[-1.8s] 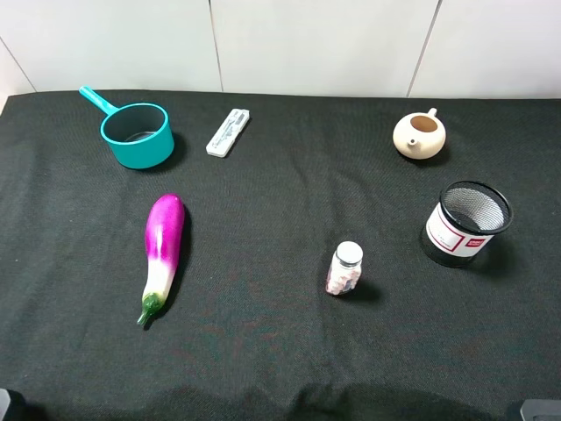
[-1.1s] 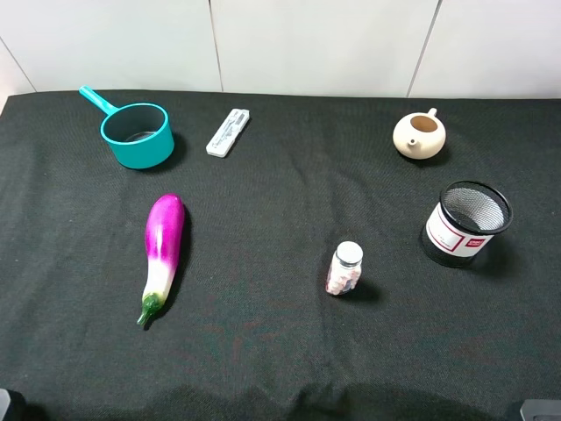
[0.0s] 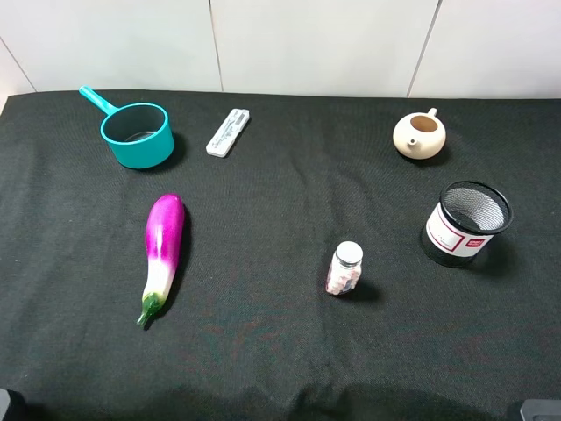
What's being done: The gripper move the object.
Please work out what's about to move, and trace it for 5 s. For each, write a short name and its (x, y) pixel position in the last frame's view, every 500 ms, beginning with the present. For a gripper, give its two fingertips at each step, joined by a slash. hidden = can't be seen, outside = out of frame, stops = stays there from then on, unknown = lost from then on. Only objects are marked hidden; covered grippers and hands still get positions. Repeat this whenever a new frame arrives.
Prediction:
black robot gripper: outside outside outside (70, 107)/(14, 83) (107, 113)/(50, 91) (133, 127)/(85, 107) (156, 140)/(113, 122) (173, 153)/(133, 136) (174, 161)/(139, 143) (168, 160)/(146, 147) (161, 154)/(153, 149)

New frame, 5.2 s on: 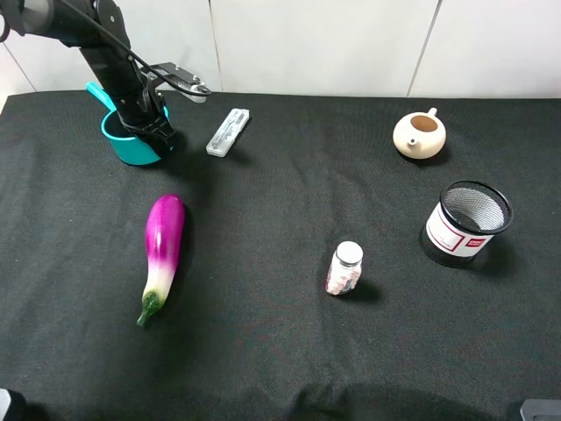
teal saucepan: (133, 128) (132, 129) (124, 114) (115, 93) (132, 78) (195, 89) (238, 106) (259, 114) (279, 125) (298, 136) (309, 162)
black robot gripper: (159, 153)/(154, 149) (159, 153)/(154, 149) (153, 138)/(148, 134) (145, 118)/(140, 114) (161, 107)/(156, 103) (218, 125)/(213, 120) (255, 145)/(252, 140) (271, 156)/(269, 151) (283, 170)/(282, 164) (295, 184)/(296, 178) (304, 210)/(305, 204)

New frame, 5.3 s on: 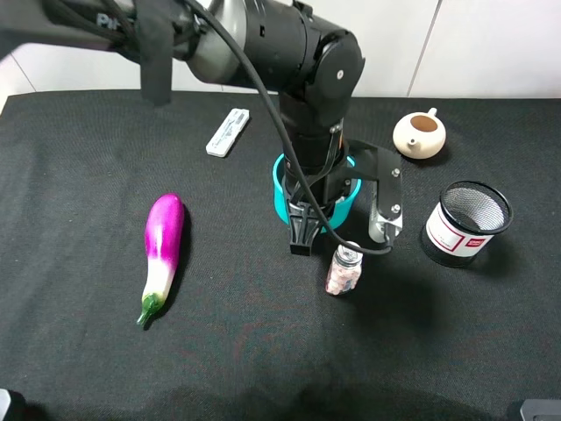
teal saucepan: (316, 179) (309, 196) (306, 205) stops
black robot gripper: (309, 226)/(310, 220) (302, 241)/(303, 235) (301, 250)/(302, 239) (302, 255)/(305, 234) (303, 264)/(307, 222) (303, 270)/(309, 213) (298, 265)/(305, 201) (274, 245)/(285, 178) (251, 225)/(266, 154) (239, 185)/(245, 95) (215, 134)/(204, 24)

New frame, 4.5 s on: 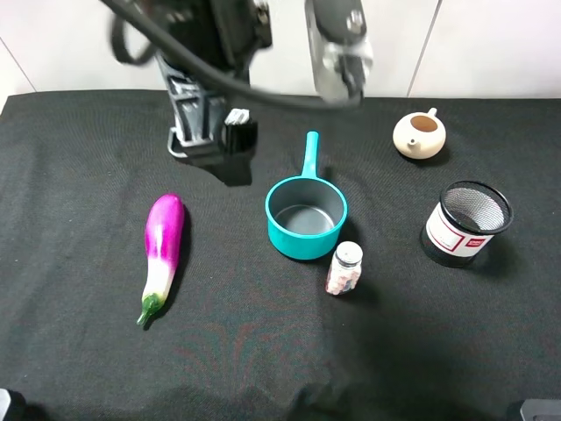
black robot gripper: (238, 183)/(244, 92) (213, 132)/(202, 23) (163, 74)/(143, 8) (84, 52)/(63, 9) (13, 66)/(0, 22) outside outside outside outside outside outside

